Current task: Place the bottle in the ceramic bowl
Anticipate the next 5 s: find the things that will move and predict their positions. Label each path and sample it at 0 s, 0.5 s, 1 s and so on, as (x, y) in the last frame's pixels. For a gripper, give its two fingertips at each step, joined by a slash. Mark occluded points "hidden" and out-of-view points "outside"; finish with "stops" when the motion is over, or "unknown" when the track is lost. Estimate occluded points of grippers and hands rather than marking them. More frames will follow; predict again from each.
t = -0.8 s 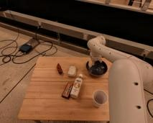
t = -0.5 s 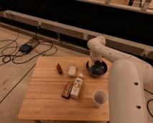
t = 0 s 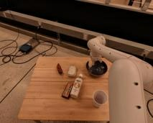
white plastic bottle: (77, 87) (77, 87) (77, 87) (77, 87) (77, 87) (77, 87) (77, 87) (77, 87) (77, 87) (79, 88) (82, 85)
robot's right gripper: (100, 64)/(90, 69) (100, 64)/(90, 69) (100, 64)/(90, 69) (100, 64)/(90, 69) (99, 64)/(88, 69) (93, 72)/(81, 75) (90, 76)/(78, 80) (87, 79)/(74, 83) (85, 81)/(73, 85) (82, 84)/(74, 87) (79, 84)/(78, 84)

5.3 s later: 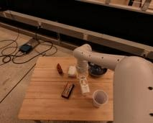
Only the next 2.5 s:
white plastic bottle: (84, 83) (88, 76) (92, 69) (95, 64) (96, 64) (96, 65)
robot's right gripper: (81, 81)/(80, 81) (85, 72)/(84, 72) (89, 65)/(88, 65) (93, 61)/(92, 61) (94, 60)/(90, 63) (98, 59)/(88, 65)

